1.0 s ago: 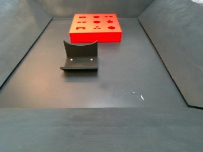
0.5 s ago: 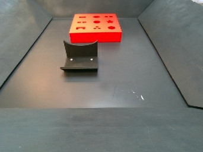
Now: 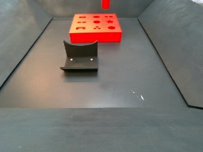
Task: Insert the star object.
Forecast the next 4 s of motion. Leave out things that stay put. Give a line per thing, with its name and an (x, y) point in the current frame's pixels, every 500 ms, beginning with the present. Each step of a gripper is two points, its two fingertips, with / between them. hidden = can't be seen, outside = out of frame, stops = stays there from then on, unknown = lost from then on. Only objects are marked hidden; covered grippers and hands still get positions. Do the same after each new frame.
red star peg: (106, 1) (104, 7) (108, 9) (110, 10) (111, 10) (111, 11) (111, 13) (111, 18) (113, 22)
robot gripper: outside (100, 3)/(107, 3) (105, 6)/(112, 6) (107, 7)/(114, 7) (108, 7)/(115, 7) (108, 9)/(115, 9) (108, 11)/(116, 11) (108, 18)/(115, 17) (110, 22)/(117, 21)

